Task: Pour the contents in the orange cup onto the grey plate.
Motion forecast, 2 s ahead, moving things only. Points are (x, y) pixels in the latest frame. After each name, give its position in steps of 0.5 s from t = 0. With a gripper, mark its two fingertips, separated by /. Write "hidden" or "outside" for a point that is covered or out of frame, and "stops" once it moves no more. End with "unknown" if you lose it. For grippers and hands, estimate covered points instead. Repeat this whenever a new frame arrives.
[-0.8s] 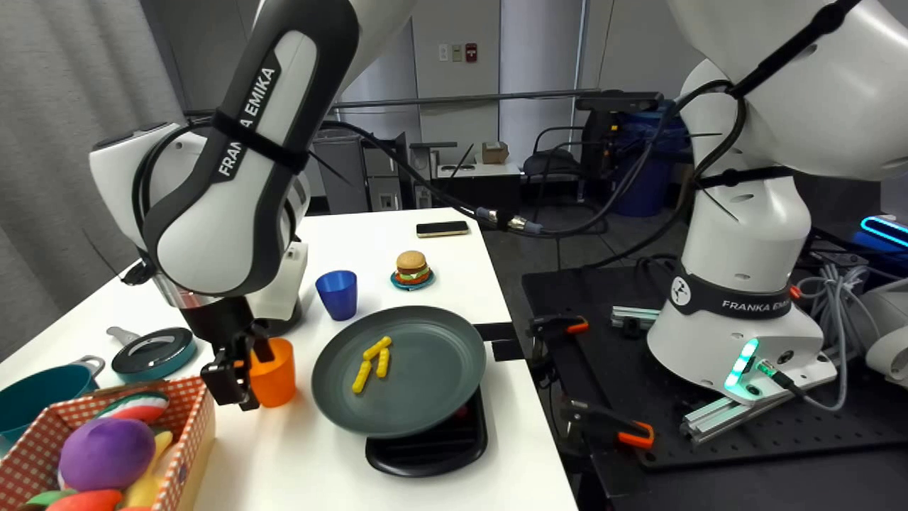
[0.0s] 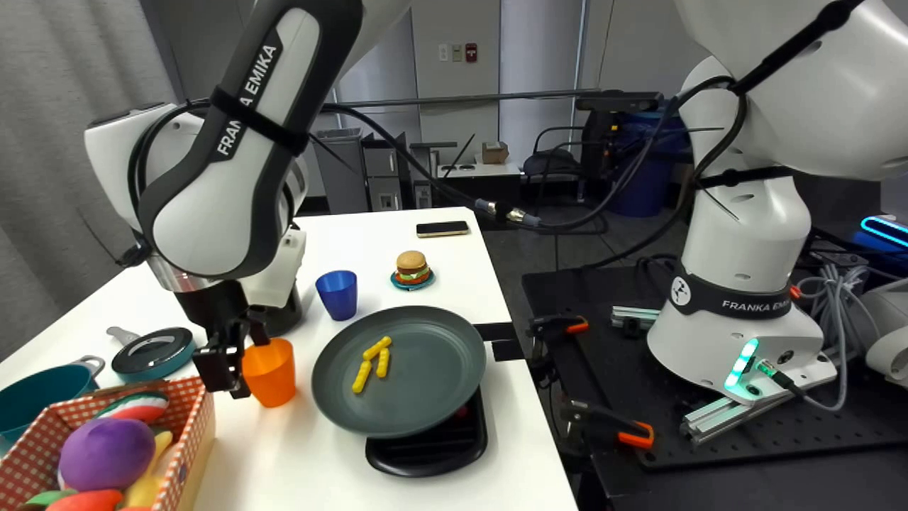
gripper: (263, 344)/(245, 392) (268, 322)/(250, 369) (300, 300)/(285, 346) (335, 296)/(321, 340) (357, 291)/(342, 335)

